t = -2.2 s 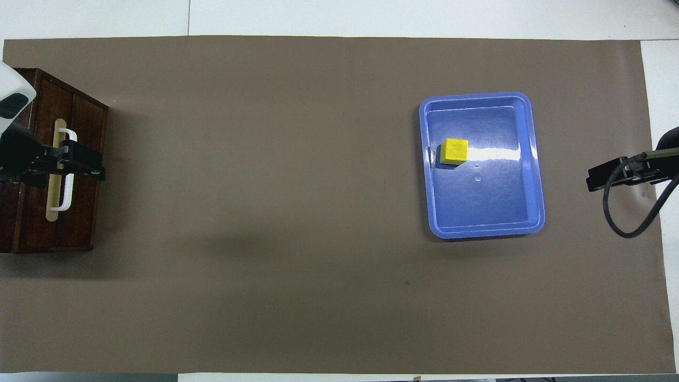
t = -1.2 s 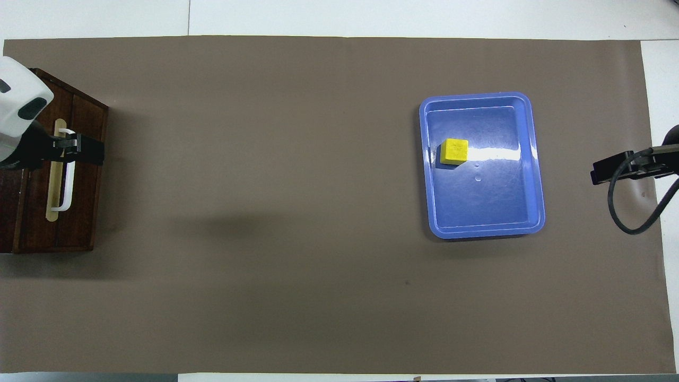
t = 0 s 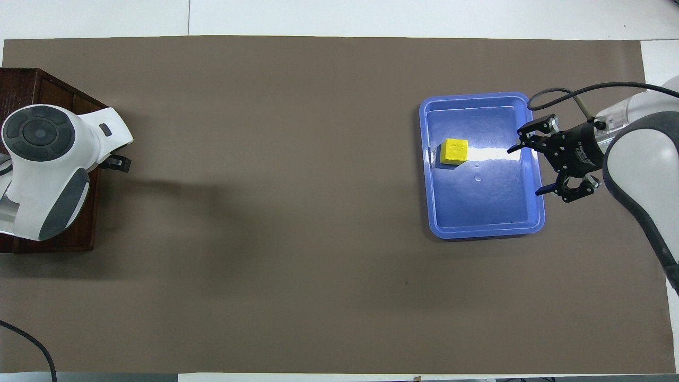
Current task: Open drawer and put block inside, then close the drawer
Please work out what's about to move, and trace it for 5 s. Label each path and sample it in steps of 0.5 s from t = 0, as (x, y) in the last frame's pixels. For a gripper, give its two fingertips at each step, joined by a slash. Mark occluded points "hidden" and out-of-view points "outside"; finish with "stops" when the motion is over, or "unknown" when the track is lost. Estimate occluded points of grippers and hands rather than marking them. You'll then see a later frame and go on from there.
yellow block: (454, 152) (454, 152) (454, 152) (454, 152) (454, 152) (454, 152) (454, 148) (454, 143) (419, 136) (355, 146) (324, 148)
wooden drawer with white handle: (15, 167) (27, 167) (56, 167) (85, 167) stops
robot's left gripper: (113, 162)/(64, 151) (123, 162)/(76, 152) (180, 159)/(135, 154) (197, 162)/(153, 158) (183, 150)/(135, 148) (169, 136)/(118, 153) (170, 127)/(141, 171) (193, 131)/(189, 183) (223, 134)/(227, 182) (253, 138)/(260, 184) (294, 142)/(306, 183)
robot's right gripper: (538, 189)/(511, 152) (498, 191)/(485, 152) (478, 182)/(470, 145) (470, 170)/(465, 133) (462, 173)/(457, 137) (463, 172)/(457, 137) (458, 165)/(455, 144) (460, 153)/(457, 131) (426, 143)/(420, 119) (367, 158)/(359, 134) (323, 166)/(318, 140)

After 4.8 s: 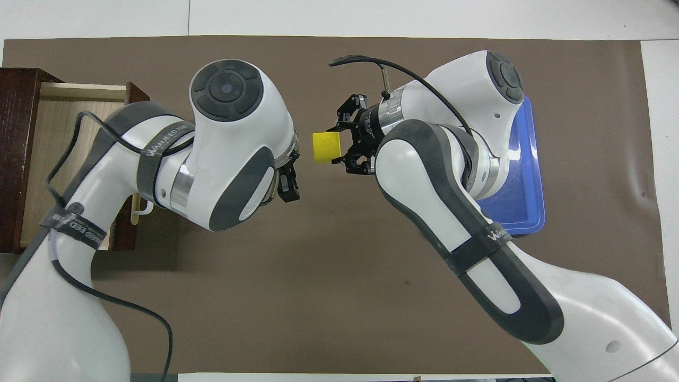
yellow block: (326, 146) (319, 150) (316, 152) (317, 151) (314, 149) (267, 146) (129, 133) (77, 154) (79, 173) stops
robot's left gripper: (283, 142)/(293, 185) (296, 132)/(308, 174) (300, 131)/(311, 168) (304, 140)/(312, 165) (302, 138)/(309, 163) (261, 135)/(266, 161) (117, 116)/(115, 147) (82, 141)/(75, 168) (81, 160)/(75, 186) (83, 152)/(74, 190) (133, 133)/(115, 178)
robot's right gripper: (334, 159)/(330, 134) (318, 167)/(314, 141) (322, 164)/(318, 139) (323, 164)/(319, 138) (324, 167)/(319, 133) (327, 169)/(321, 125) (388, 157)/(376, 113) (489, 165)/(453, 132) (590, 152)/(539, 142) (653, 175)/(593, 179) (645, 176)/(588, 179)

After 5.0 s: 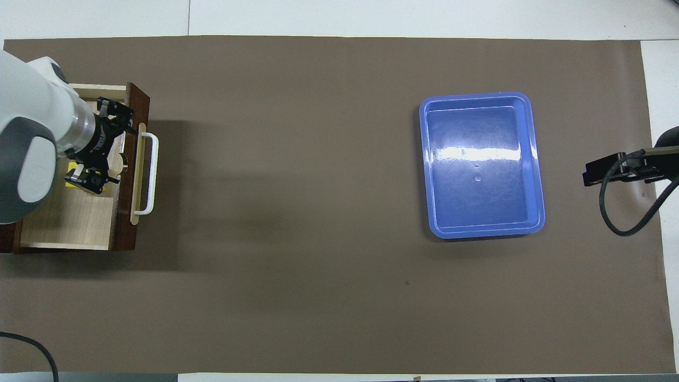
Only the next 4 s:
wooden drawer with white handle: (85, 167) (83, 167) (37, 167) (21, 167) (15, 167) stops
robot's left gripper: (132, 133)/(114, 177) (145, 146)/(131, 187) (80, 140)/(67, 182) (53, 144)/(39, 187) (85, 150)/(49, 188) (113, 178)/(60, 198) (114, 181)/(58, 190) (112, 179)/(56, 185) (107, 180)/(49, 185)

